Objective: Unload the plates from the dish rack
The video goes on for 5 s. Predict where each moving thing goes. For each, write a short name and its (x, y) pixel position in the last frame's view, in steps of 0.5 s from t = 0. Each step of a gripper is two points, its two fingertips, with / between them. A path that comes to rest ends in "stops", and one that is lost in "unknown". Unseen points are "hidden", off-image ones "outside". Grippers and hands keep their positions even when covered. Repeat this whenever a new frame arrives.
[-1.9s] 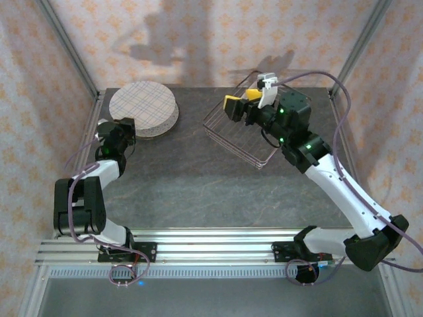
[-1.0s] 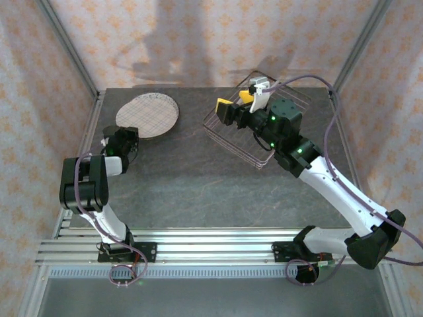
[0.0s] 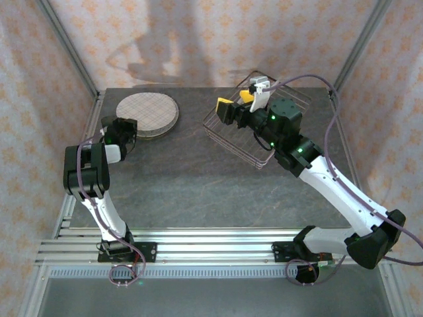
robot's left gripper: (135, 122)/(135, 121) (137, 123)/(137, 123) (137, 125)/(138, 121) (137, 129)/(138, 120) (136, 134)/(139, 124) (135, 132)/(137, 123) (134, 133)/(137, 123) (125, 128)/(131, 115) (150, 101)/(160, 89) (177, 111)/(189, 108) (176, 115)/(189, 114)
robot's right gripper: (220, 100)/(240, 93) (219, 98)/(239, 92) (219, 97)/(240, 91) (219, 98)/(240, 92) (219, 97)/(240, 92) (219, 98)/(240, 93) (219, 97)/(240, 93) (237, 80)/(261, 82) (271, 75)/(290, 84) (270, 82)/(285, 90) (266, 89)/(278, 95)

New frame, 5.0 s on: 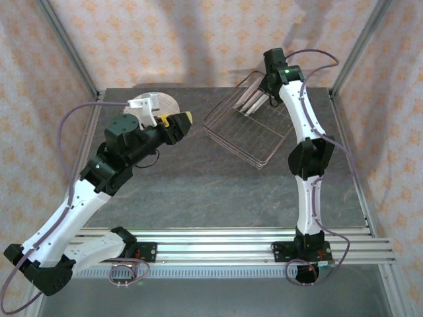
watermelon pattern plate: (262, 100) (262, 100) (262, 100) (262, 102) (262, 102) (262, 102) (264, 99) (267, 93) (282, 91) (294, 103) (300, 114)
robot's left gripper: (176, 115)/(189, 114) (175, 117)/(188, 116) (175, 118)/(188, 117) (175, 118)/(188, 117) (176, 119)/(189, 118) (176, 119)/(189, 118) (177, 120)/(190, 119) (178, 119)/(190, 118) (181, 117)/(194, 115) (198, 115)/(210, 111) (239, 122)/(246, 113)
robot's right gripper: (266, 89)/(278, 95) (265, 89)/(274, 95) (265, 93)/(270, 96) (268, 93)/(271, 94) (269, 93)/(271, 94) (270, 93)/(272, 94) (275, 89)/(277, 90) (283, 86)/(285, 87) (304, 87)/(305, 88) (322, 102)/(323, 103) (322, 119)/(324, 120)

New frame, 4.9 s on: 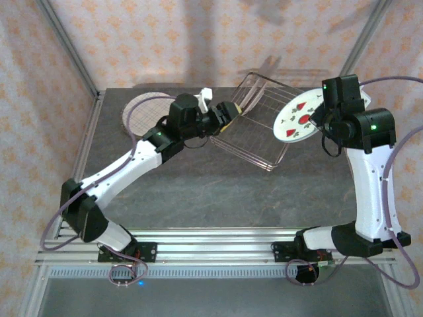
watermelon pattern plate: (303, 115) (286, 112) (277, 108) (273, 103) (248, 93) (202, 89) (178, 122) (174, 155) (179, 170) (182, 172) (185, 170)
robot's left gripper: (231, 118)/(239, 110) (253, 126)/(259, 115) (255, 123)/(259, 116) (253, 115)/(254, 113) (232, 107)/(233, 105) (187, 104)/(187, 103) (164, 138)/(164, 136) (161, 167)/(162, 166) (168, 180)/(168, 179) (169, 182)/(170, 180) (173, 179)/(173, 178)
robot's right gripper: (325, 118)/(327, 120) (309, 117)/(310, 118) (299, 114)/(299, 115) (295, 114)/(296, 116) (281, 96)/(293, 110) (257, 98)/(272, 105) (238, 120)/(254, 113) (233, 130)/(249, 119) (232, 132)/(247, 121) stops

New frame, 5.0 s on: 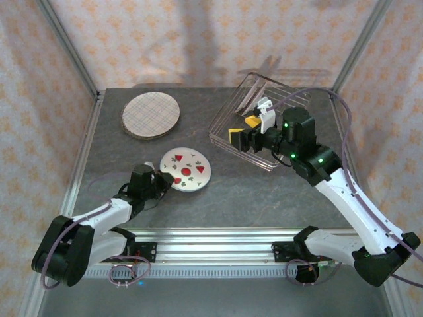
robot's left gripper: (173, 179)/(173, 178) (173, 178)/(175, 176) (171, 182)/(176, 176) (170, 183)/(177, 175) (169, 183)/(178, 173) (163, 180)/(177, 166) (158, 153)/(174, 140) (159, 127)/(175, 115) (162, 121)/(177, 112) (161, 115)/(176, 108) (161, 115)/(176, 107)
robot's right gripper: (230, 131)/(246, 121) (230, 131)/(246, 121) (230, 131)/(246, 121) (230, 131)/(246, 121) (231, 131)/(247, 121) (245, 105)/(263, 104) (265, 81)/(277, 87) (259, 87)/(269, 93) (257, 92)/(266, 98) (256, 94)/(263, 98) (257, 93)/(261, 95)

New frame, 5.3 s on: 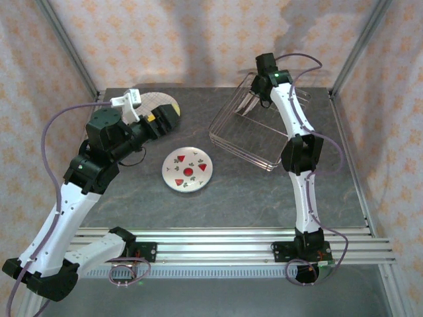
orange sunburst plate: (255, 100) (256, 100) (256, 99) (258, 97) (262, 92) (277, 92) (276, 100) (275, 108) (264, 110) (253, 108) (248, 108)
robot's left gripper: (162, 115)/(177, 108) (162, 116)/(176, 108) (163, 116)/(177, 108) (163, 115)/(177, 108) (164, 114)/(177, 106) (175, 112)/(188, 105) (195, 114)/(207, 105) (222, 122)/(231, 111) (231, 124)/(237, 114) (234, 120)/(237, 115) (234, 116)/(234, 115)
robot's right gripper: (258, 93)/(260, 94) (261, 94)/(262, 95) (262, 92)/(263, 93) (267, 90)/(267, 91) (276, 87)/(276, 87) (294, 92)/(294, 92) (315, 108)/(315, 108) (305, 118)/(305, 118) (281, 115)/(282, 115) (271, 115)/(271, 115) (268, 115)/(268, 115)

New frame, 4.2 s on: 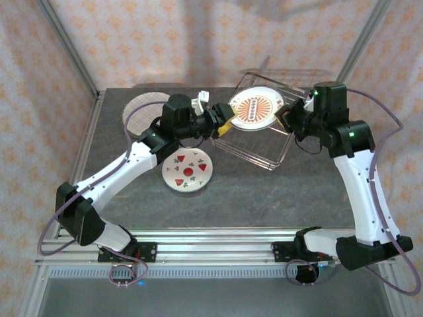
orange sunburst plate: (256, 108) (251, 108) (247, 107) (239, 111) (219, 130) (198, 150) (183, 166) (184, 167) stops
robot's left gripper: (232, 122)/(237, 113) (235, 118)/(236, 115) (234, 116)/(234, 115) (226, 118)/(226, 117) (190, 126)/(190, 125) (177, 157)/(177, 157) (173, 177)/(173, 176) (174, 178)/(174, 177) (176, 177)/(176, 177) (179, 177)/(179, 177) (178, 180)/(180, 177)
robot's right gripper: (277, 115)/(277, 115) (270, 113)/(270, 113) (268, 114)/(269, 116) (264, 109)/(272, 120) (251, 121)/(263, 121) (239, 139)/(253, 129) (237, 144)/(251, 132) (233, 145)/(247, 134) (232, 145)/(245, 134) stops

